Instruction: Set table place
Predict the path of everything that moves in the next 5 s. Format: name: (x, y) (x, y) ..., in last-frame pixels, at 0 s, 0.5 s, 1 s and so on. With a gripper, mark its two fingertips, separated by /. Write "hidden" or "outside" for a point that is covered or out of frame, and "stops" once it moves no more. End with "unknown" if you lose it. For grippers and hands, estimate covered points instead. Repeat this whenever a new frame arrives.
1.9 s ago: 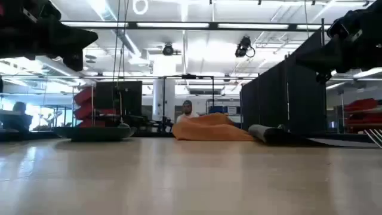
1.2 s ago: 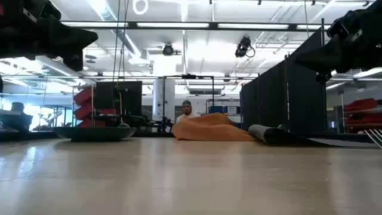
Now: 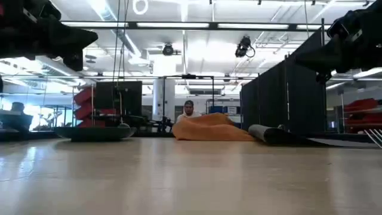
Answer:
gray woven placemat: (301, 137) (301, 137) (301, 137) (301, 137) (301, 137) (301, 137) (301, 138) (300, 139) (294, 125) (288, 116) (287, 116)
left gripper: (97, 37)/(95, 34) (97, 37)/(95, 34) (97, 29)/(95, 26) (113, 29)/(111, 26) (191, 50)/(188, 47) (252, 86)/(249, 82) (271, 132)/(271, 125) (255, 145)/(262, 137) (247, 116)/(252, 112) (247, 96)/(249, 93) (246, 96)/(248, 93)
right gripper: (295, 62)/(297, 58) (295, 62)/(297, 58) (295, 62)/(297, 58) (295, 62)/(297, 58) (295, 61)/(297, 57) (295, 60)/(297, 56) (295, 63)/(297, 60) (294, 76)/(296, 72) (296, 74)/(298, 70) (296, 78)/(297, 73) (293, 94)/(292, 87)

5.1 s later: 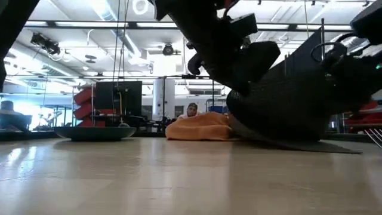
gray woven placemat: (286, 116) (281, 119) (280, 117) (267, 112) (243, 107) (218, 103) (208, 114) (214, 140) (207, 142) (194, 145) (191, 145)
orange cloth napkin: (204, 128) (198, 128) (196, 128) (191, 128) (184, 128) (178, 128) stops
left gripper: (245, 96)/(248, 93) (257, 97)/(260, 93) (253, 95)/(256, 92) (249, 84)/(252, 81) (250, 69)/(254, 66) (244, 49)/(248, 47) (207, 25)/(215, 22) (199, 78)/(203, 75) (186, 140)/(190, 139) (176, 131)/(182, 129) (180, 108)/(188, 109)
right gripper: (292, 97)/(291, 90) (284, 89)/(284, 83) (284, 102)/(285, 96) (276, 104)/(276, 98) (259, 90)/(259, 85) (237, 81)/(238, 77) (223, 102)/(224, 98) (247, 116)/(245, 112) (291, 117)/(288, 114) (289, 115)/(286, 111) (275, 118)/(272, 115)

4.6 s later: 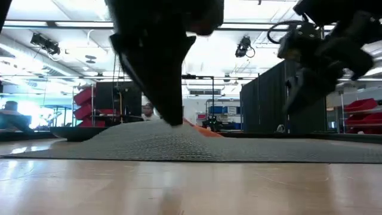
orange cloth napkin: (179, 130) (179, 130) (179, 130) (178, 130) (182, 127) (195, 119) (196, 119) (194, 121) stops
left gripper: (174, 125)/(181, 124) (182, 104)/(189, 105) (183, 99)/(191, 101) (177, 113)/(184, 115) (180, 111)/(184, 112) (190, 95)/(193, 95) (192, 84)/(197, 82) (193, 73)/(199, 71) (194, 67)/(201, 65) (194, 63)/(204, 61) (195, 60)/(206, 57)
right gripper: (286, 114)/(284, 110) (272, 119)/(269, 116) (265, 131)/(262, 129) (268, 145)/(263, 142) (265, 145)/(261, 142) (267, 146)/(262, 143) (267, 146)/(262, 143) (267, 146)/(262, 143) (263, 117)/(259, 114) (256, 69)/(254, 65) (249, 20)/(249, 17)

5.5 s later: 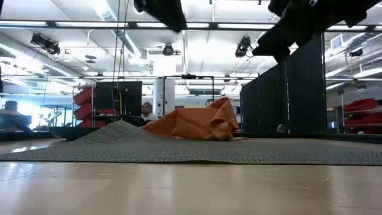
gray woven placemat: (185, 148) (185, 148) (185, 148) (185, 148) (185, 148) (185, 148) (185, 148) (186, 152) (187, 158) stops
left gripper: (178, 32)/(185, 29) (168, 77)/(175, 79) (171, 97)/(179, 97) (170, 120)/(175, 121) (171, 109)/(175, 109) (169, 89)/(173, 88) (154, 103)/(158, 102) (128, 144)/(132, 142) (113, 152)/(118, 150) (124, 145)/(129, 143) (133, 140)/(138, 137)
right gripper: (253, 55)/(252, 51) (251, 81)/(249, 77) (249, 85)/(247, 82) (249, 85)/(247, 82) (250, 85)/(248, 82) (256, 89)/(253, 86) (271, 119)/(266, 116) (280, 149)/(271, 148) (292, 150)/(282, 151) outside outside

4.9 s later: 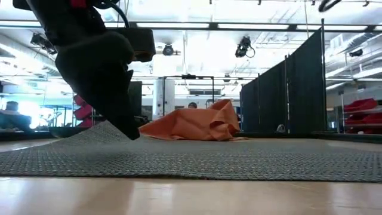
gray woven placemat: (187, 158) (185, 157) (184, 157) (184, 157) (184, 157) (184, 157) (189, 162) (192, 163) (191, 168) (191, 176) (191, 177)
left gripper: (133, 140)/(138, 137) (127, 145)/(133, 142) (123, 148)/(129, 145) (125, 143)/(131, 139) (120, 144)/(127, 140) (113, 146)/(122, 141) (100, 150)/(110, 145) (70, 163)/(87, 156) (47, 166)/(73, 159) (116, 75)/(122, 72) (134, 141)/(138, 140)
right gripper: outside outside outside outside outside (350, 152)/(342, 149) (381, 160)/(374, 155) (381, 160)/(376, 156) outside (327, 86)/(322, 83) (293, 135)/(287, 133)

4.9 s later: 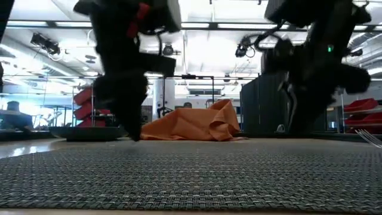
left gripper: (135, 141)/(139, 139) (128, 143)/(132, 142) (151, 120)/(154, 118) (159, 122)/(163, 120) (164, 122)/(167, 120) (177, 100)/(180, 99) (193, 114)/(196, 112) (196, 123)/(200, 121) (202, 97)/(205, 96) (200, 82)/(203, 81) (198, 88)/(201, 86)
right gripper: (295, 136)/(289, 134) (286, 131)/(281, 130) (253, 105)/(248, 100) (243, 121)/(239, 118) (232, 117)/(229, 114) (223, 93)/(221, 90) (227, 81)/(224, 78) (228, 82)/(226, 79) (235, 73)/(232, 70) (255, 90)/(252, 88) (271, 115)/(267, 112)

